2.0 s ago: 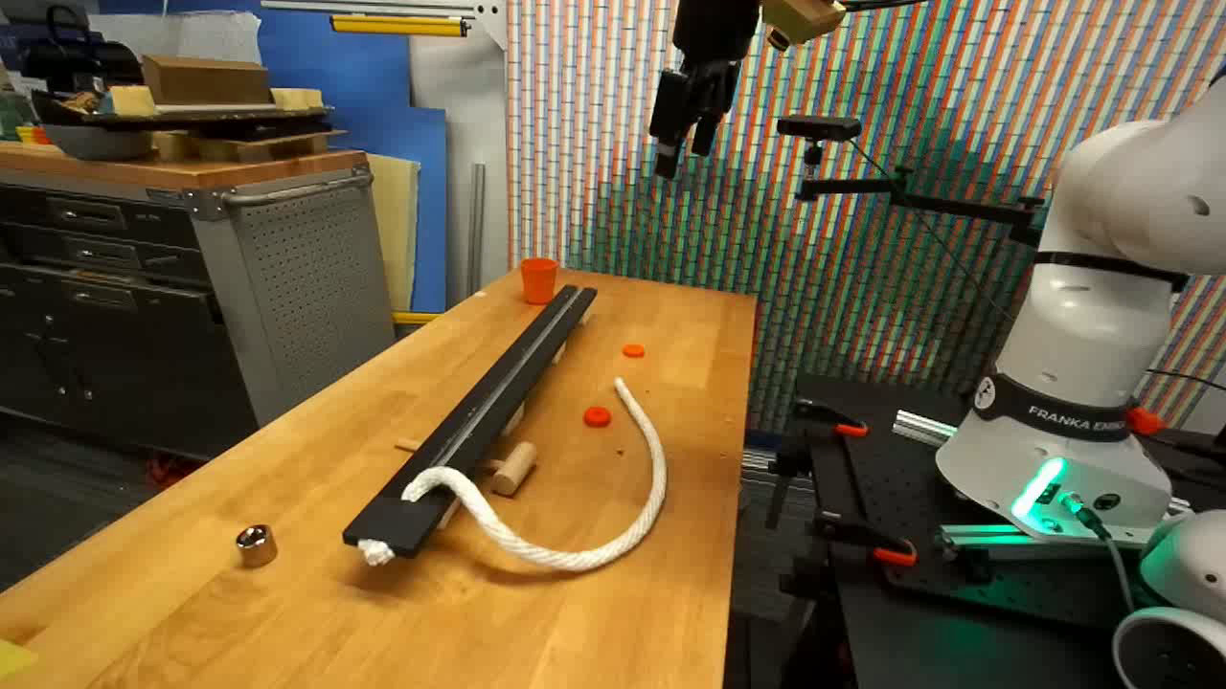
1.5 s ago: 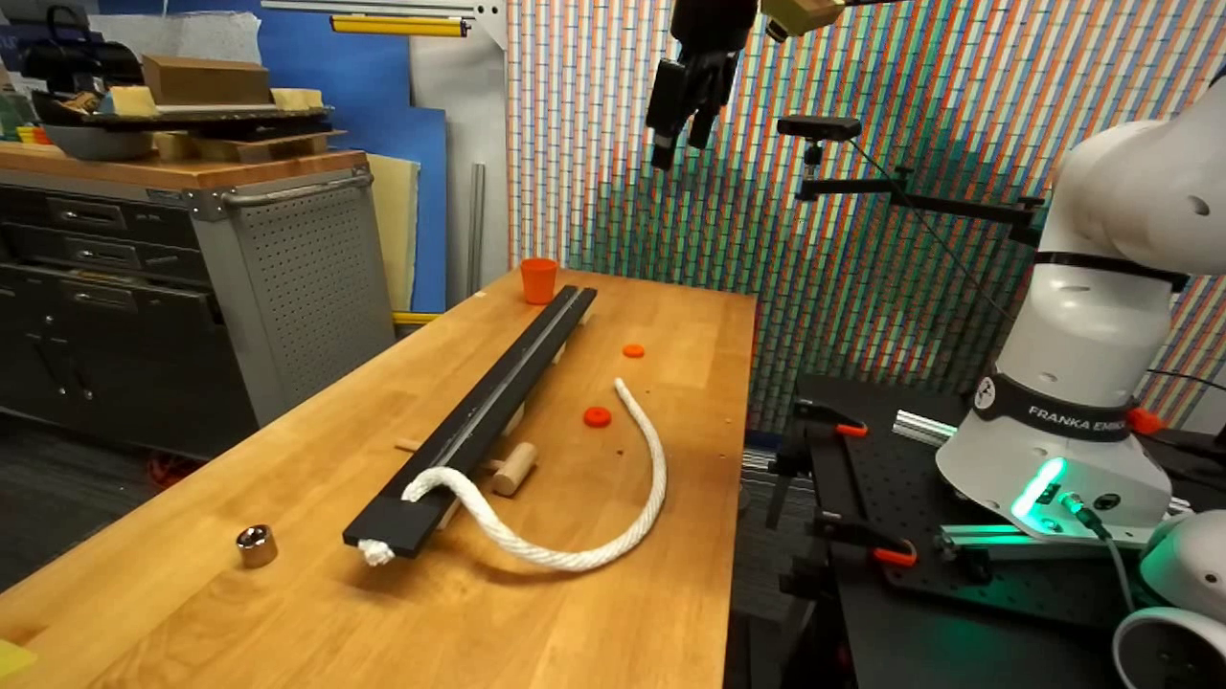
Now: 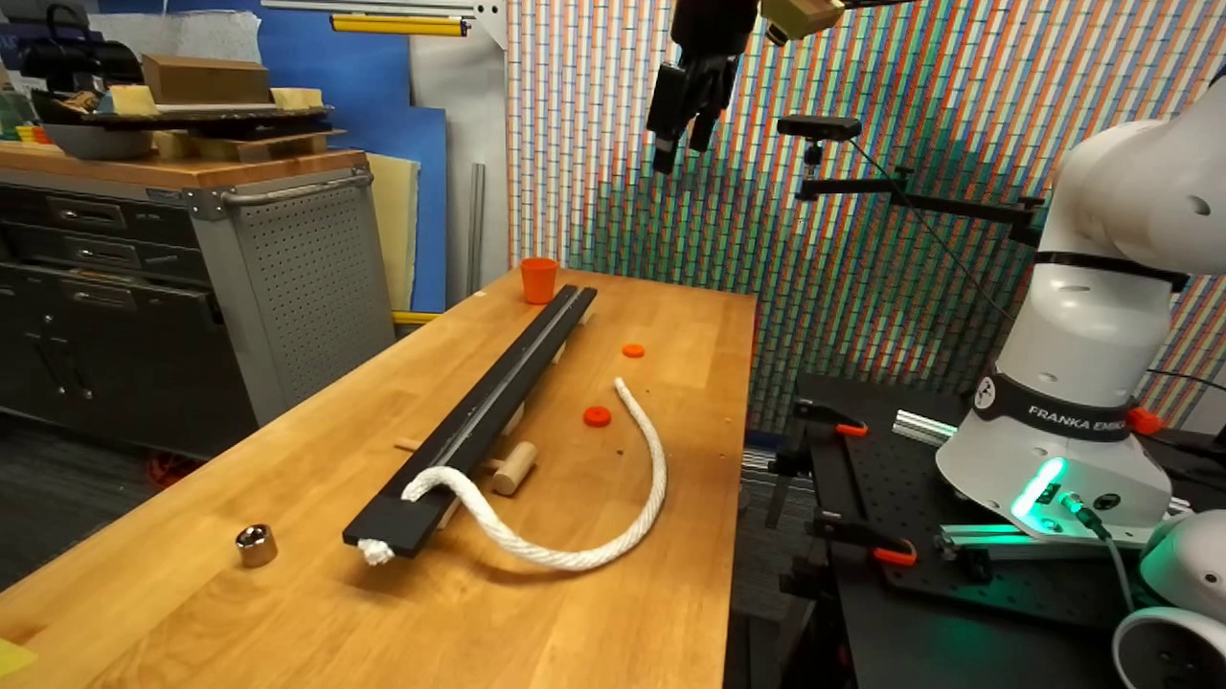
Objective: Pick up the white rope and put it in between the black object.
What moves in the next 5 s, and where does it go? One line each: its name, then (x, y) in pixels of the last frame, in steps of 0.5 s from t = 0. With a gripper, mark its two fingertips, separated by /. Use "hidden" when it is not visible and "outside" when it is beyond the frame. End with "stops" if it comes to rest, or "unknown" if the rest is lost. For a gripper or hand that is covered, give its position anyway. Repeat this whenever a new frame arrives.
white rope: (548, 505) (548, 505) (548, 505) (548, 505) (548, 505) (548, 505) (548, 505) (548, 505) (548, 505) (548, 502) (544, 475)
gripper: (695, 149)/(663, 170) (697, 166)/(654, 184) (671, 228)/(613, 240) (652, 282)/(593, 290) (656, 324)/(598, 331) (645, 352)/(589, 360) (650, 383)/(596, 394) (644, 396)/(603, 404) (622, 400)/(612, 401) (626, 395)/(620, 396) (626, 341)/(620, 341)

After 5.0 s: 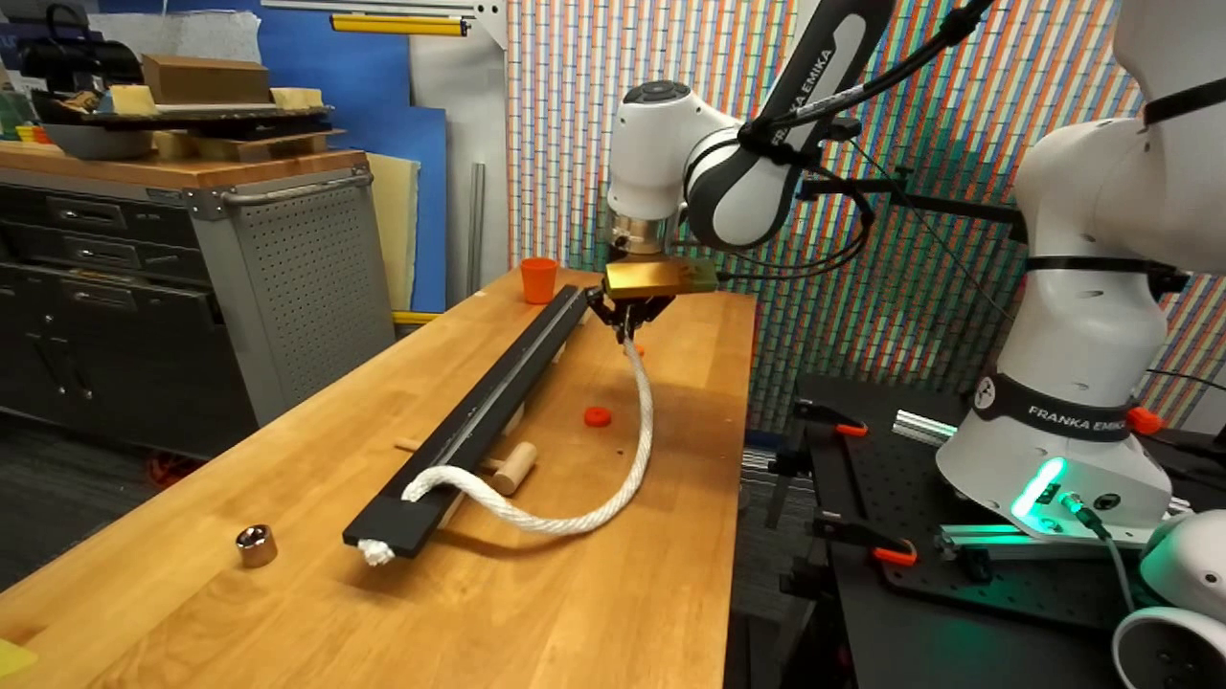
white rope: (544, 475) (537, 435) (527, 398) (500, 386) (492, 392) (486, 400) stops
gripper: (626, 341)/(620, 341) (623, 281)/(617, 281) (618, 244)/(613, 244) (616, 222)/(611, 221) (598, 233)/(593, 232) (585, 261)/(580, 261) (584, 277)/(579, 277) (586, 292)/(582, 291) stops

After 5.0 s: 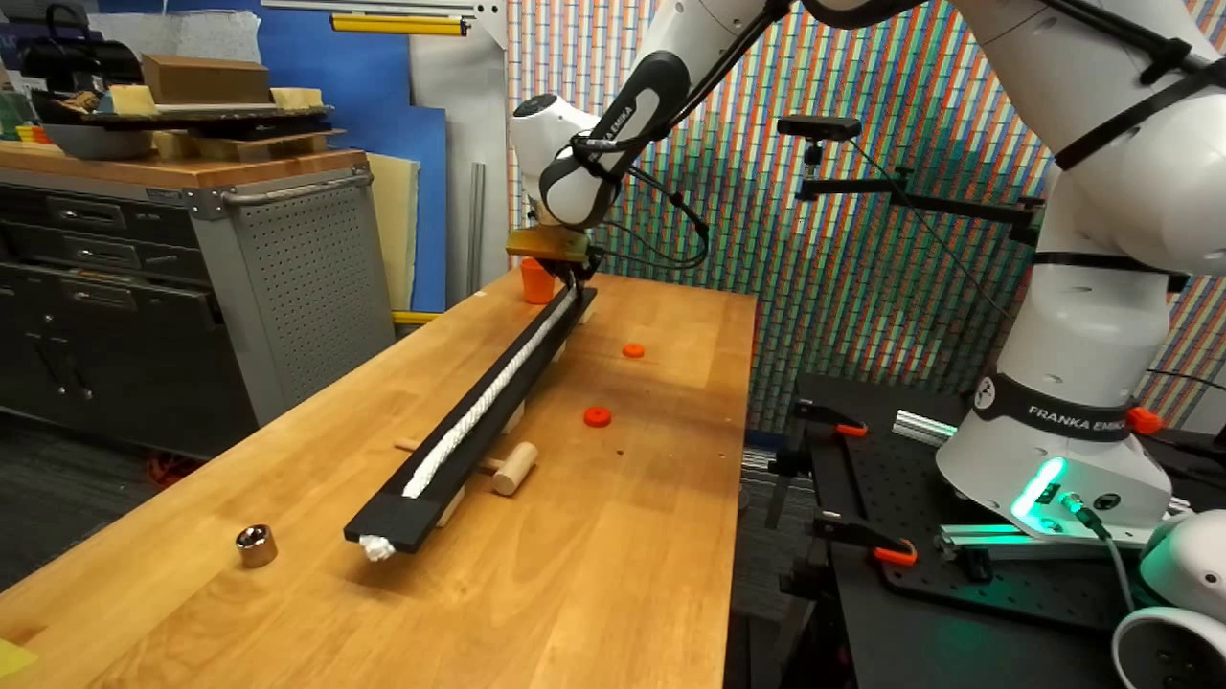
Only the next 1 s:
gripper: (580, 291)/(572, 291) (596, 287)/(565, 283) (583, 260)/(538, 255)

